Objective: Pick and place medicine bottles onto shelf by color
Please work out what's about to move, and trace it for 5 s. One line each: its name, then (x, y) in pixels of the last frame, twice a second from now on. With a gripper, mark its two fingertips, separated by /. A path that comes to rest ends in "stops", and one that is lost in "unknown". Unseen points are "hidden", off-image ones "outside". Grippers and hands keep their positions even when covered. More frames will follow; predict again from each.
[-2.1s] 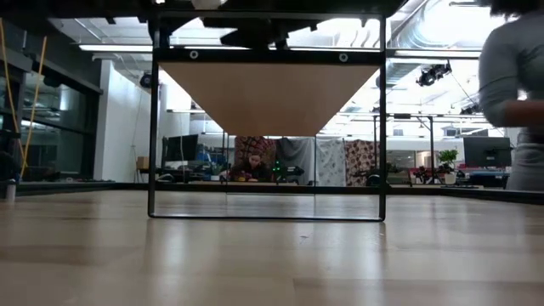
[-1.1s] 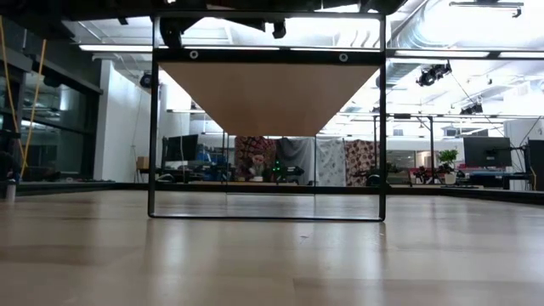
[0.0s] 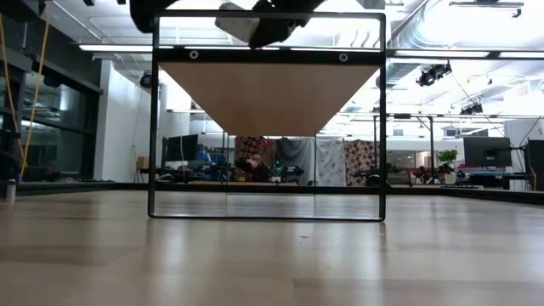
white medicine bottle: (239, 23) (230, 32) (225, 30) (221, 25) (213, 13) (209, 7) (200, 4) (189, 0) hidden hidden hidden
robot's left gripper: outside (202, 14)/outside (212, 26)/(219, 7) (209, 26)/(215, 7) (204, 14)/outside (205, 7)/outside (201, 7)/outside outside outside outside outside
robot's right gripper: (252, 47)/(260, 41) (245, 57)/(250, 46) (243, 53)/(248, 41) (240, 44)/(244, 31) (228, 25)/(232, 12) (227, 25)/(232, 11) (234, 28)/(242, 11) (237, 8)/(243, 13) outside outside outside

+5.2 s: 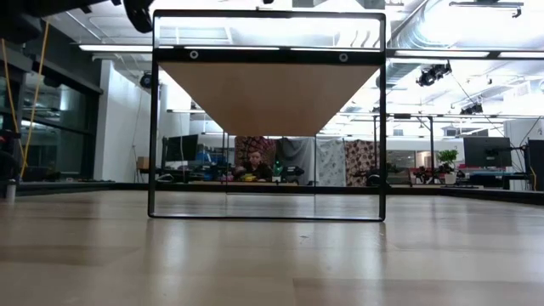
white medicine bottle: hidden hidden (237, 4) (269, 35) hidden hidden hidden hidden hidden hidden hidden
robot's right gripper: outside outside outside (279, 33)/(284, 39) (285, 67)/(290, 72) (286, 72)/(291, 78) (281, 73)/(287, 80) (275, 74)/(283, 82) (307, 47)/(307, 61) (331, 18)/(329, 32) (403, 63)/(404, 78)

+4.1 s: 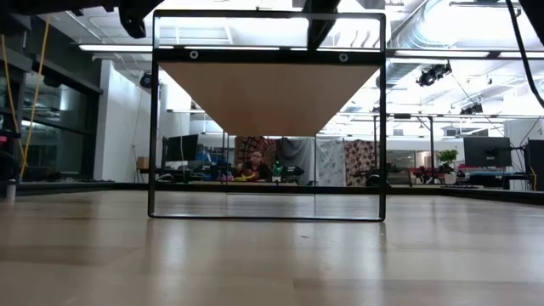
robot's right gripper: (314, 39)/(312, 54) (347, 27)/(344, 39) (391, 45)/(391, 66) (381, 15)/(377, 38) (381, 14)/(378, 36) (381, 14)/(378, 36) (391, 23)/(387, 56) (542, 59)/outside outside outside outside

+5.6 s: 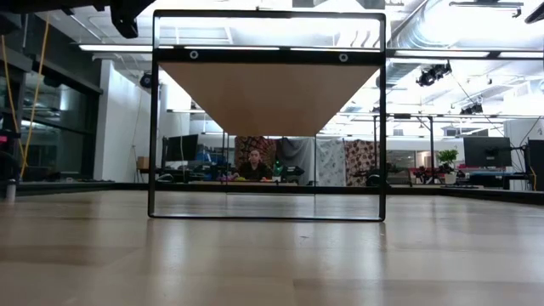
amber pill bottle: hidden hidden hidden hidden hidden (432, 6) (343, 9) hidden hidden hidden hidden
robot's right gripper: outside outside outside outside outside outside/(441, 7) (346, 2)/(357, 19) (322, 50)/(333, 57) (323, 67)/(335, 71) (316, 73)/(330, 78) (314, 72)/(328, 77)

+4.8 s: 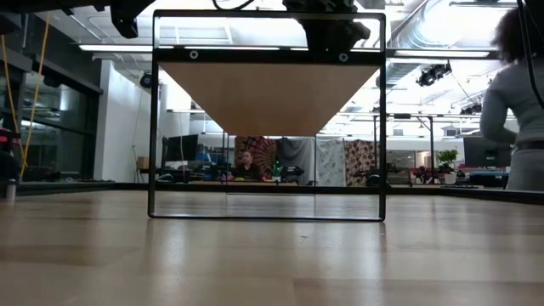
amber pill bottle: hidden hidden hidden hidden hidden hidden (430, 181) (488, 188) (534, 193) stops
robot's right gripper: (314, 72)/(328, 77) (313, 73)/(328, 78) (313, 73)/(328, 77) (314, 73)/(328, 78) (314, 73)/(328, 78) (319, 81)/(333, 85) (317, 82)/(334, 87) (344, 71)/(360, 73) (459, 83)/(481, 94) (518, 139)/outside (538, 176)/outside

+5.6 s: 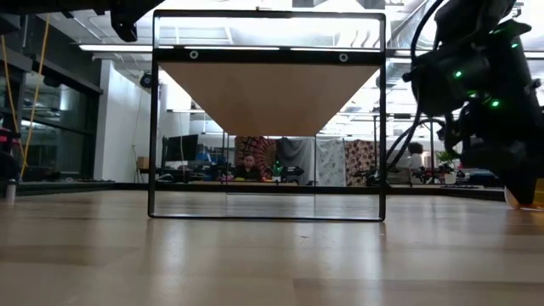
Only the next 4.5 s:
amber pill bottle: (534, 193) (534, 192) (534, 190) (516, 155) (488, 96) (427, 61) (344, 40) hidden hidden hidden
robot's right gripper: (529, 205)/outside (524, 212)/(542, 194) (537, 207)/outside (515, 184)/(522, 174) (475, 108)/(483, 110) (386, 26)/(389, 45) (330, 39)/(334, 53) (310, 69)/(316, 79) (304, 68)/(311, 78) (289, 71)/(299, 79)

